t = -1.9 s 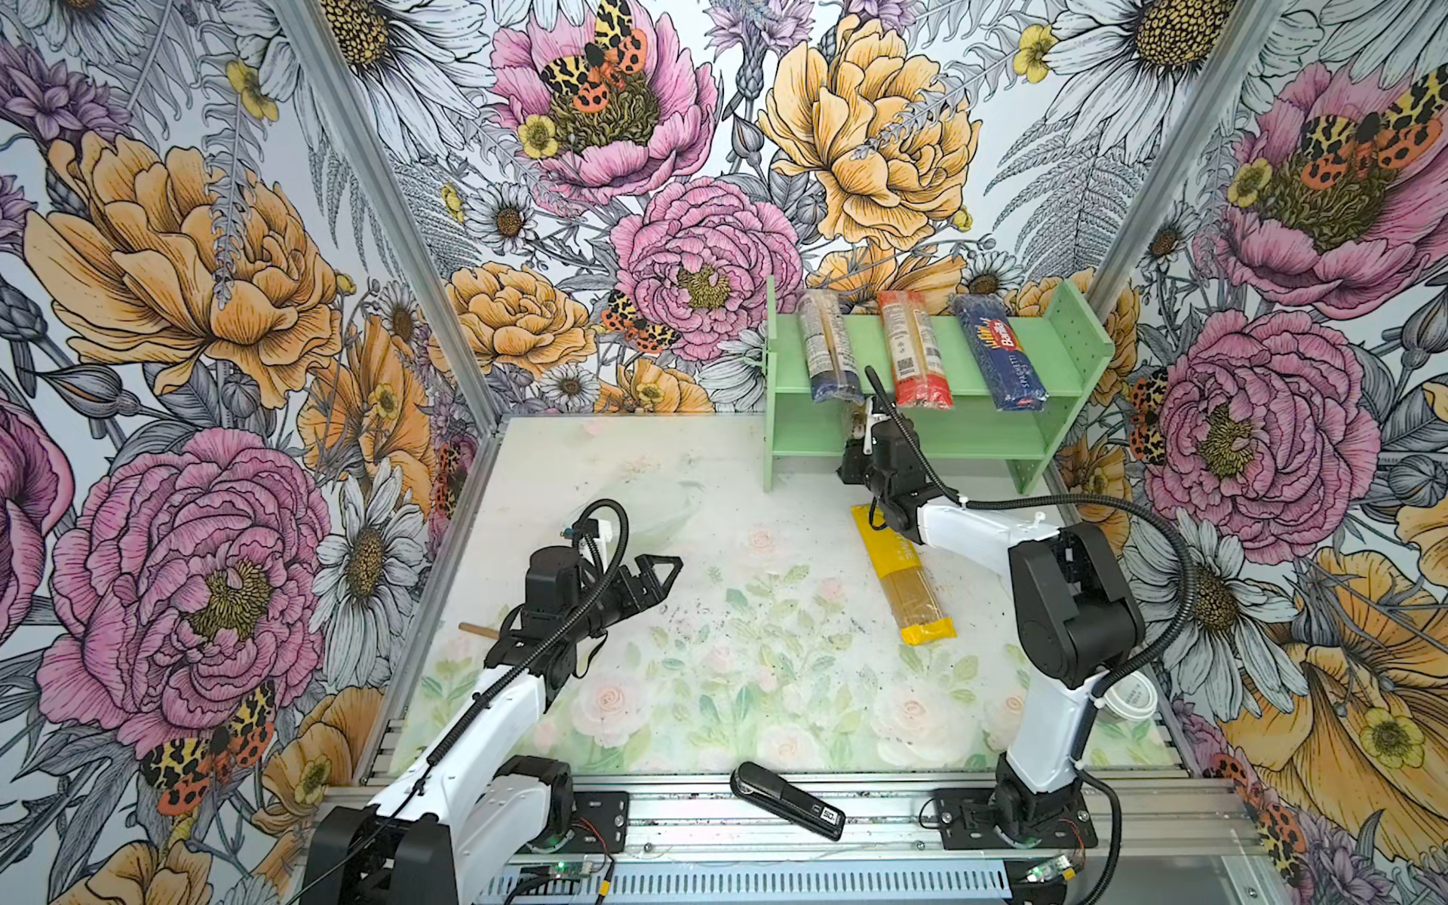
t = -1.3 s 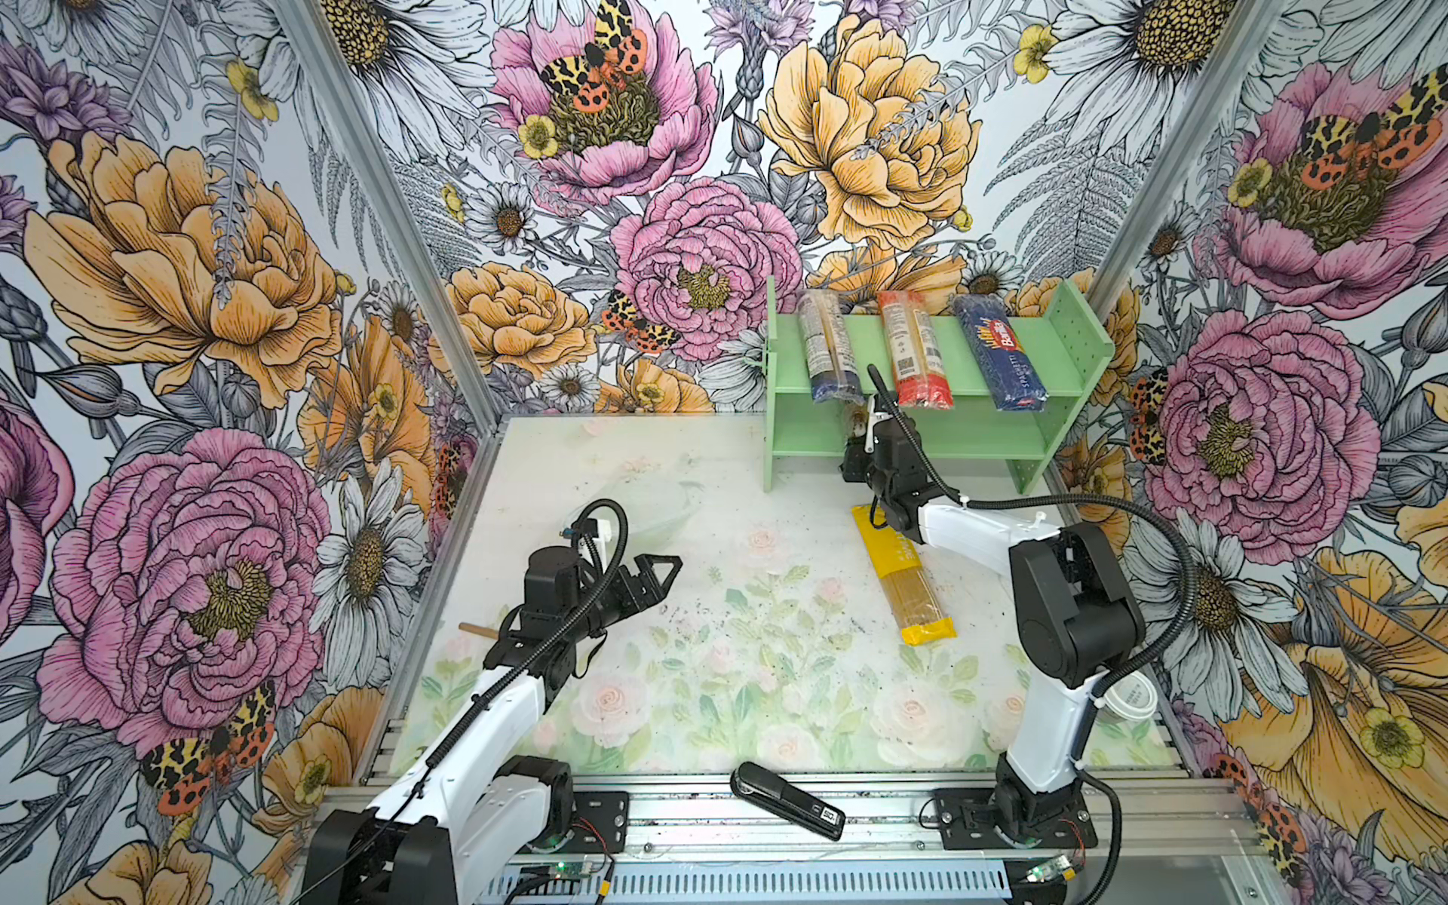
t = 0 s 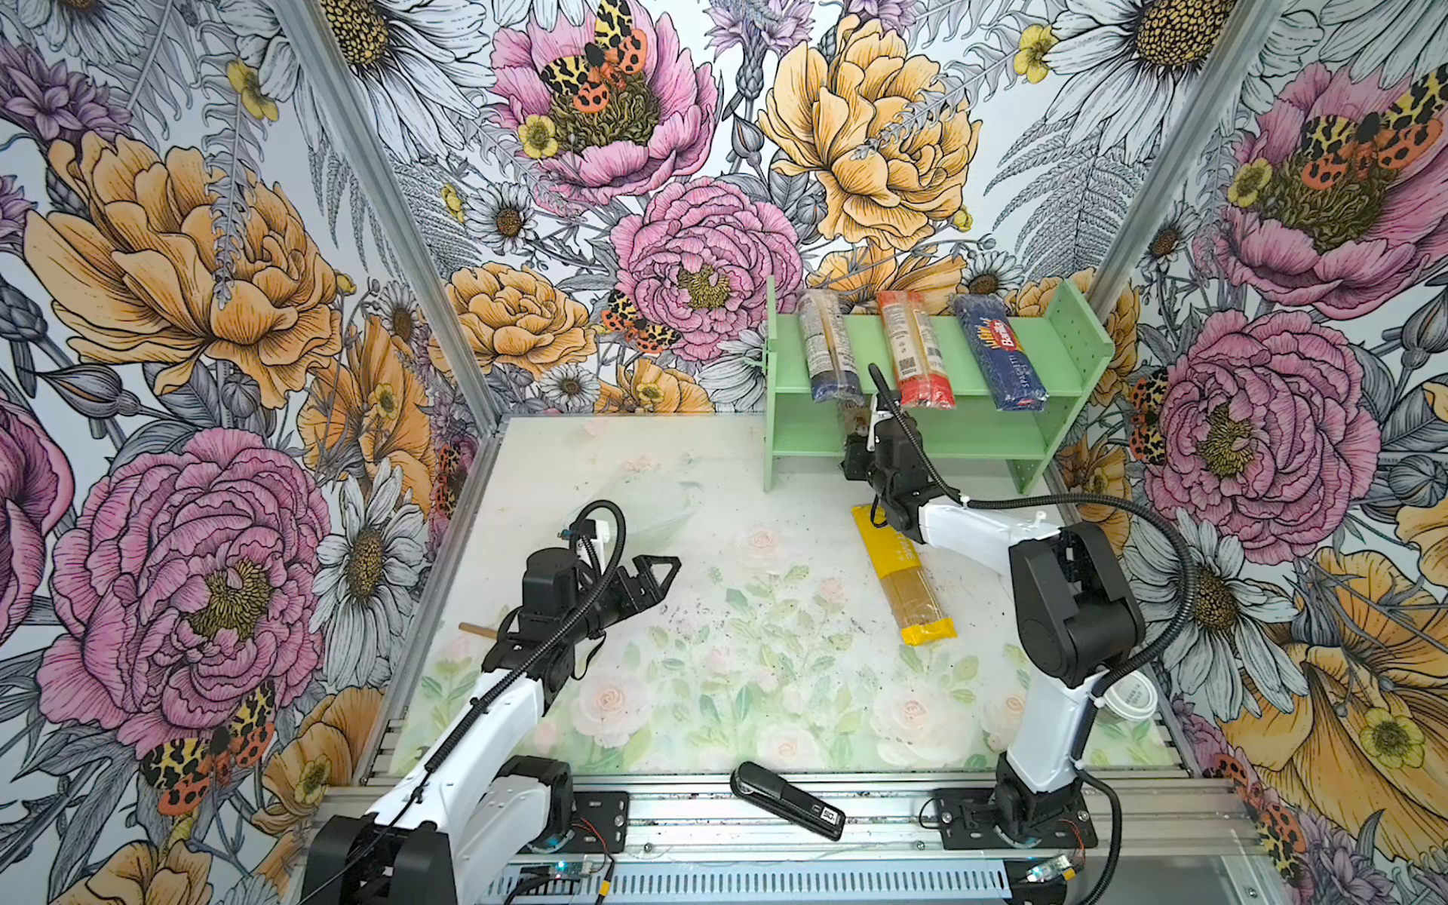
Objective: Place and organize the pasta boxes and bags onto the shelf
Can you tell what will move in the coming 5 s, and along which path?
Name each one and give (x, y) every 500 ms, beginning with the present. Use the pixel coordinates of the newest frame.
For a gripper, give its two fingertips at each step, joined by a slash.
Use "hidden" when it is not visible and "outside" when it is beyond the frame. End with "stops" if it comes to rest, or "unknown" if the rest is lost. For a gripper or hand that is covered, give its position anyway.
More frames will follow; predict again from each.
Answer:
robot's right gripper: (852, 437)/(880, 438) (851, 437)/(882, 438) (852, 441)/(890, 440) (853, 469)/(893, 462) (864, 524)/(910, 519) (883, 580)/(938, 587) (889, 598)/(945, 609) (889, 605)/(943, 617) (861, 614)/(913, 620) (867, 603)/(920, 613) (857, 600)/(908, 607)

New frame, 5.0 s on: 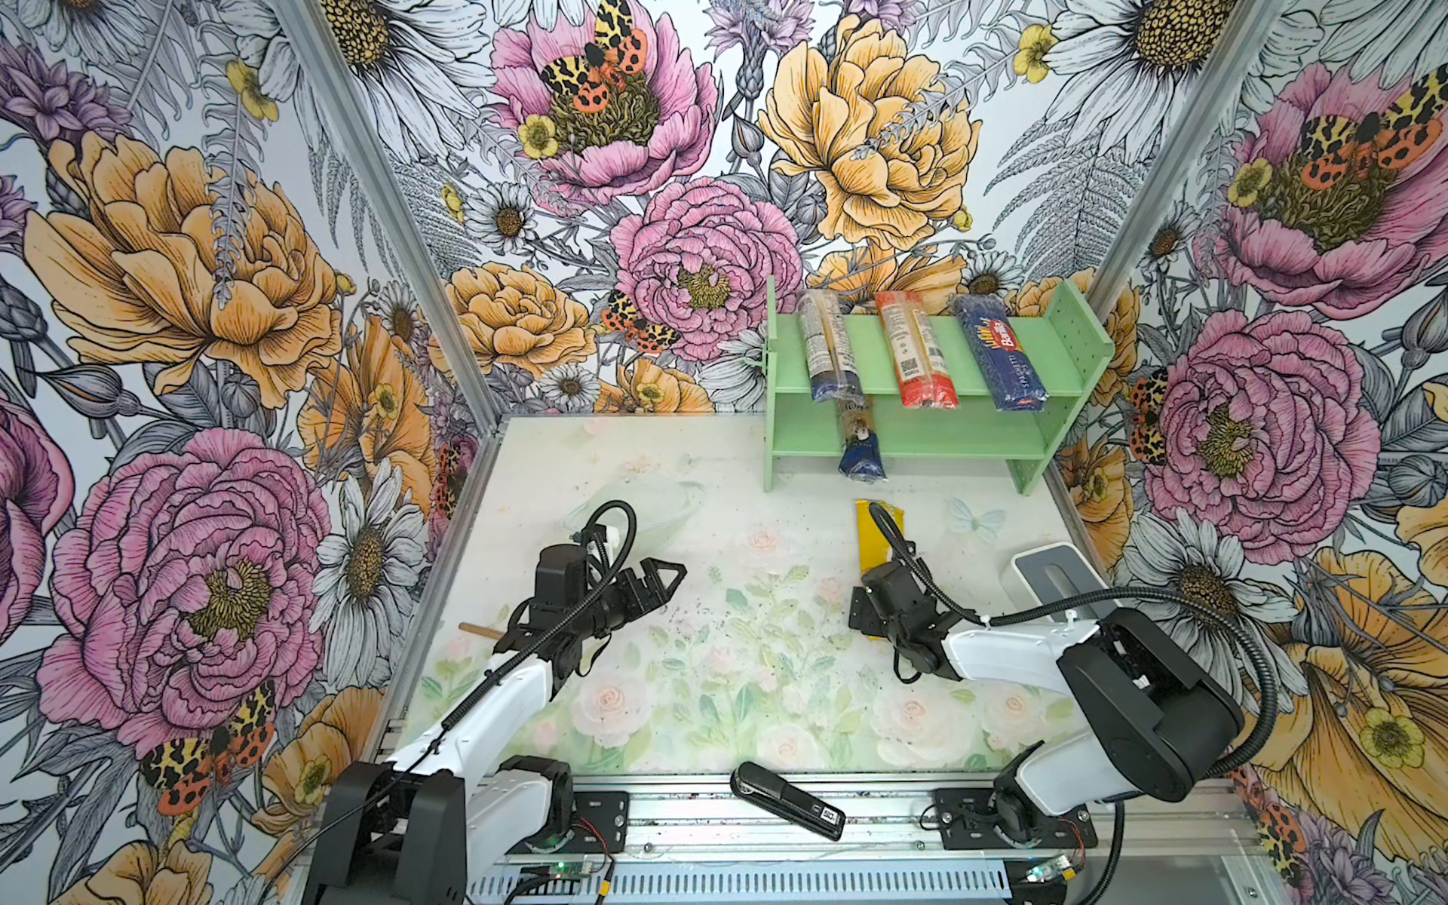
yellow spaghetti bag: (880, 568) (881, 564) (882, 561) (881, 563) (886, 571) (892, 579) (904, 584) (927, 574) (958, 553) (982, 528) (995, 501)
robot's right gripper: (857, 599)/(907, 606) (863, 593)/(900, 600) (866, 591)/(894, 597) (861, 592)/(887, 597) (871, 601)/(894, 604) (884, 607)/(906, 611) (900, 610)/(923, 616) (920, 605)/(943, 611) (949, 589)/(974, 595) (973, 564)/(1001, 568) (988, 537)/(1015, 543)

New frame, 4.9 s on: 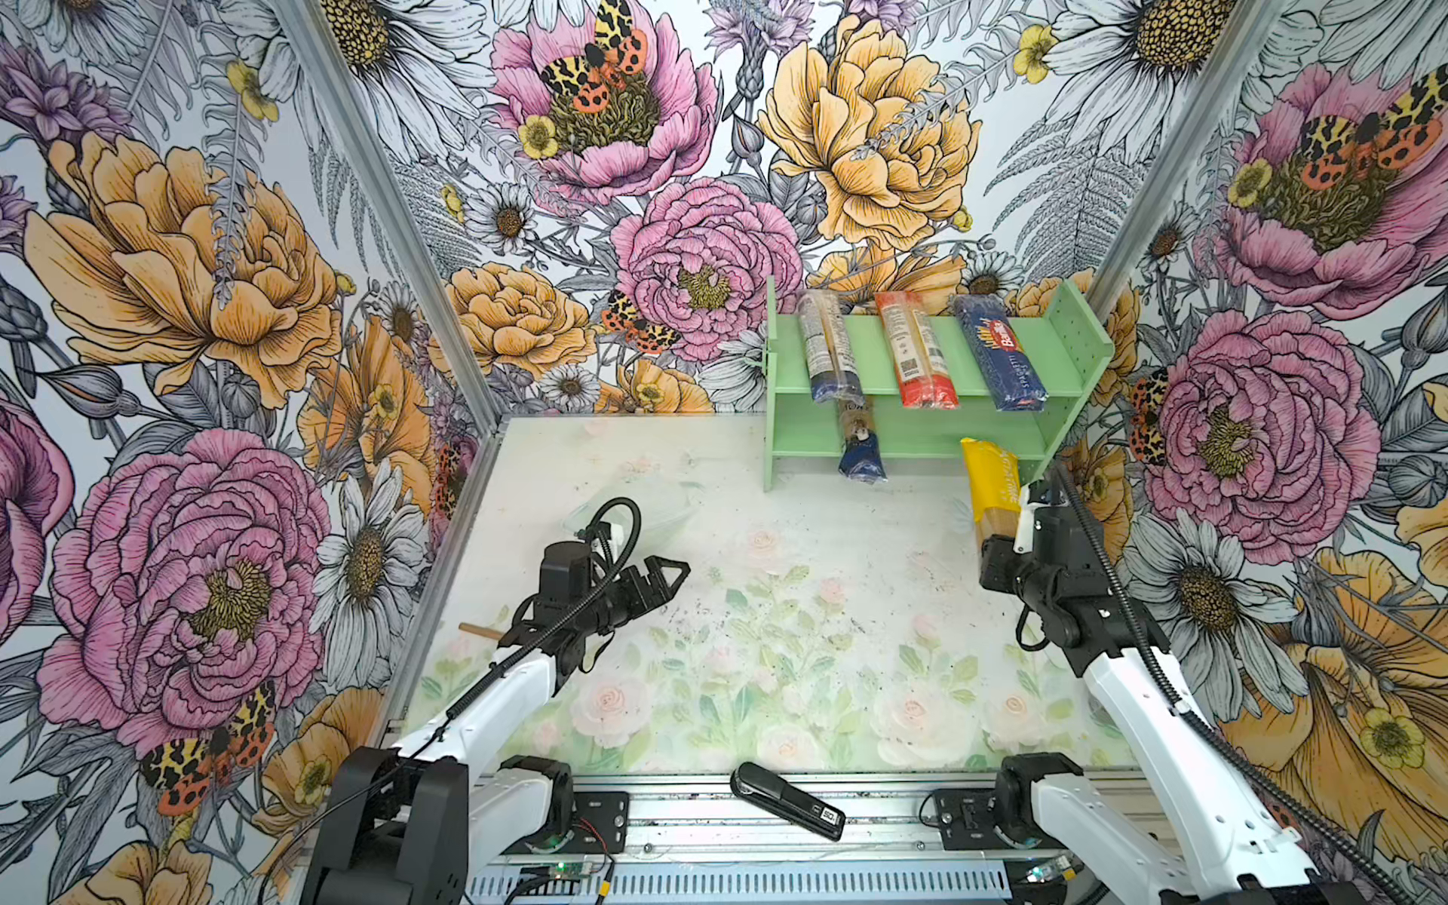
yellow spaghetti bag: (995, 509) (993, 477) (985, 463) (980, 450) (971, 443) (968, 432) (964, 429) stops
robot's right gripper: (987, 544)/(1014, 549) (984, 514)/(1010, 519) (976, 499)/(1001, 504) (970, 490)/(995, 495) (961, 483)/(985, 487) (958, 467)/(982, 471) (955, 461)/(978, 465) (952, 456)/(975, 460) stops

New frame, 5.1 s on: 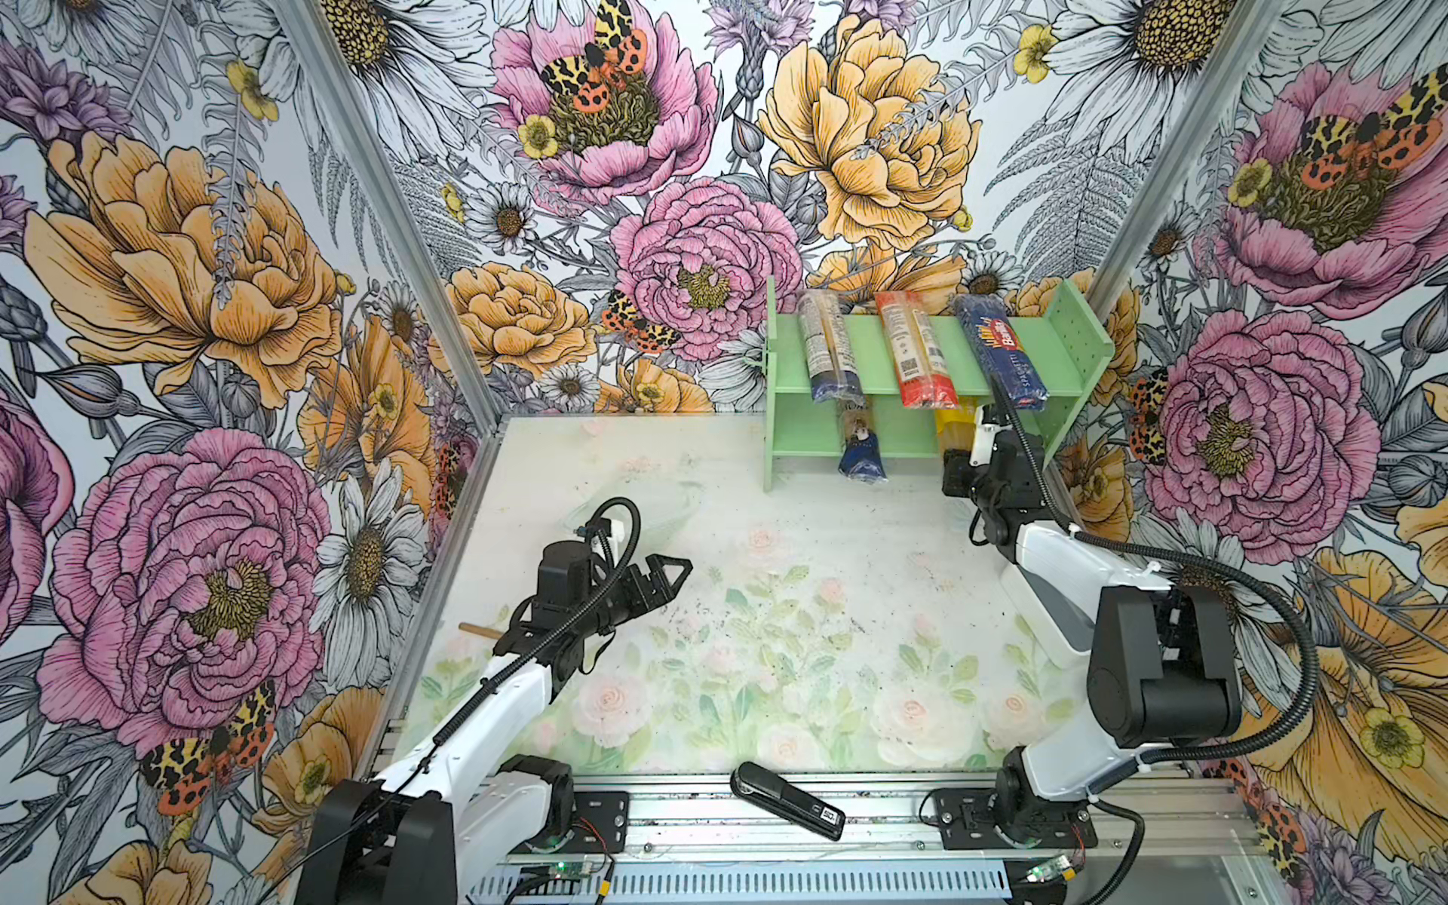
robot's left gripper: (654, 584)/(690, 566) (654, 585)/(690, 566) (654, 585)/(690, 566) (654, 585)/(690, 566) (654, 585)/(690, 566) (654, 584)/(690, 565) (654, 583)/(690, 565) (652, 582)/(688, 563) (651, 581)/(687, 563) (647, 571)/(686, 556) (610, 543)/(660, 537)
robot's right gripper: (947, 452)/(970, 454) (944, 453)/(967, 455) (940, 456)/(963, 457) (942, 456)/(964, 457) (943, 456)/(965, 458) (942, 457)/(970, 460) (941, 452)/(974, 456) (940, 446)/(983, 448) (944, 456)/(989, 455) (925, 507)/(966, 503) (926, 518)/(965, 514)

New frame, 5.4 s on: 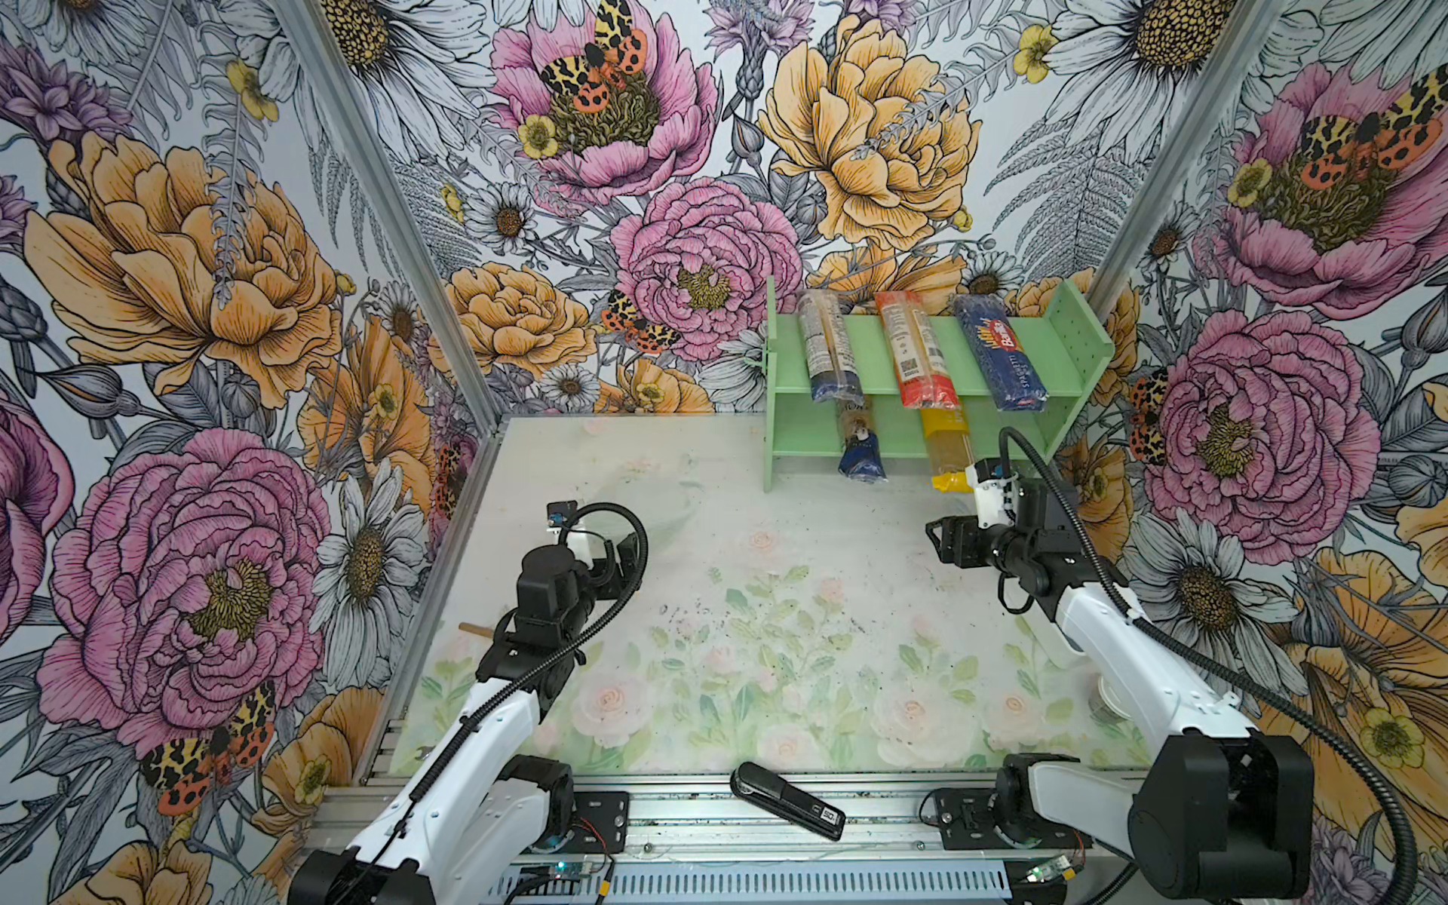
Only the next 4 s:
robot's left gripper: (575, 540)/(635, 536) (546, 528)/(606, 526) (546, 527)/(605, 526) (537, 522)/(594, 518) (533, 523)/(588, 517) (535, 525)/(590, 520) (543, 527)/(597, 522) stops

